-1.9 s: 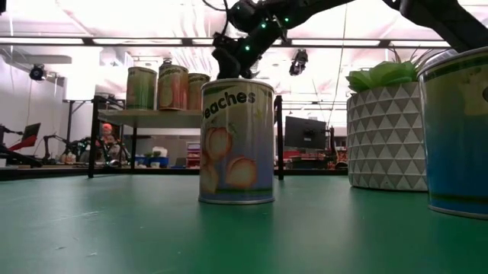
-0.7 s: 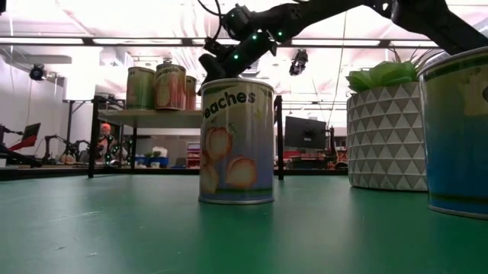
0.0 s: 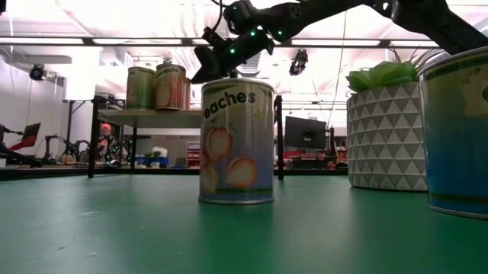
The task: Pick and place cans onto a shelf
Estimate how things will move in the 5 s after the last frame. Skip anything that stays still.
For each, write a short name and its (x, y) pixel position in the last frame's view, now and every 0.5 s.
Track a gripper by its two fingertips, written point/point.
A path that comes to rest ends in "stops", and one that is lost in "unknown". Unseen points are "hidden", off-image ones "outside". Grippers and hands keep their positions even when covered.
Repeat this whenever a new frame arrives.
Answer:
peaches can: (237, 142) (237, 142) (237, 142) (237, 142) (237, 142) (237, 142) (237, 142) (234, 142) (224, 124) (213, 81) (201, 38)
robot's right gripper: (193, 79)/(193, 79) (196, 48)/(196, 48) (168, 70)/(168, 70) (173, 76)/(173, 76) (173, 75)/(173, 75) (180, 32)/(180, 32) (238, 12)/(235, 21) (286, 66)/(267, 81) (243, 89)/(233, 105) (244, 92)/(234, 104) outside/(208, 14)

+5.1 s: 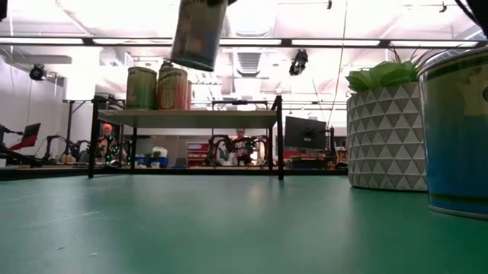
peaches can: (199, 30) (210, 54) (221, 79) (225, 88) (225, 88) (221, 89) (215, 90) (209, 91) (204, 90) stops
robot's right gripper: (213, 4)/(207, 15) (226, 60)/(226, 65) (226, 69)/(226, 74) (226, 55)/(227, 61) (238, 65)/(237, 68) (242, 80)/(242, 80) (232, 77)/(232, 77) (223, 85)/(223, 85) (218, 82)/(219, 82) (216, 64)/(216, 64) (190, 17)/(190, 17)

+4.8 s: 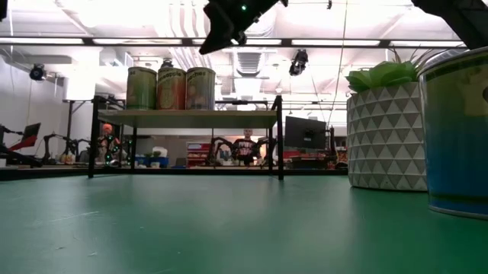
blue cherries can: (480, 132) (480, 132) (480, 132) (480, 132) (480, 132) (480, 132) (467, 132) (444, 124) (385, 91) (326, 57) (244, 19)
robot's right gripper: (200, 49)/(200, 49) outside (337, 35)/(337, 36) outside/(411, 2) outside/(459, 22) outside outside outside/(434, 94) (468, 50)/(392, 89) outside/(334, 29) outside

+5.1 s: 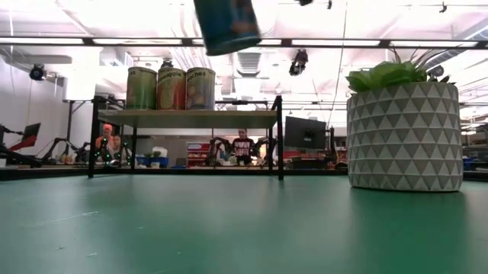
blue cherries can: (224, 11) (233, 43) (242, 86) (241, 90) (240, 93) (239, 97) (239, 97) (237, 97) (228, 96) (218, 95) (212, 95)
robot's right gripper: outside (228, 27)/(243, 32) (238, 71)/(250, 78) (233, 83)/(247, 90) (244, 66)/(258, 73) (243, 60)/(244, 60) (247, 85)/(247, 85) (237, 83)/(238, 83) (215, 81)/(215, 81) (208, 78)/(208, 78) (217, 60)/(217, 60)

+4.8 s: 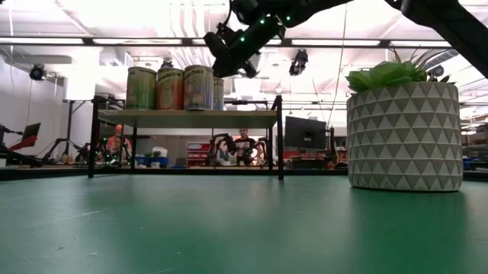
robot's right gripper: (209, 76)/(209, 76) (229, 76)/(229, 76) (222, 87)/(222, 87) (218, 82)/(218, 82) (216, 40)/(216, 40) (200, 69)/(200, 69) (203, 73)/(203, 73) (201, 71)/(201, 71) (208, 20)/(208, 20) outside outside

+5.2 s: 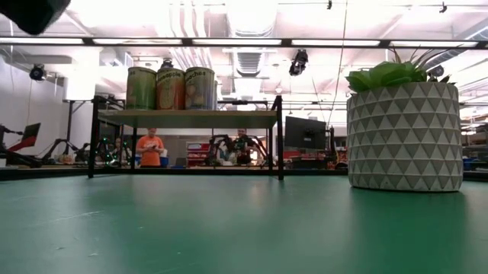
orange and white can: hidden hidden hidden hidden hidden (56, 53) (211, 18) (227, 51) (243, 85) (246, 95) (246, 97)
robot's left gripper: outside outside outside outside outside (47, 64)/(43, 40) (199, 20)/(208, 8) (249, 30)/(256, 28) (239, 80)/(245, 84) (237, 89)/(243, 94) (237, 89)/(244, 94)

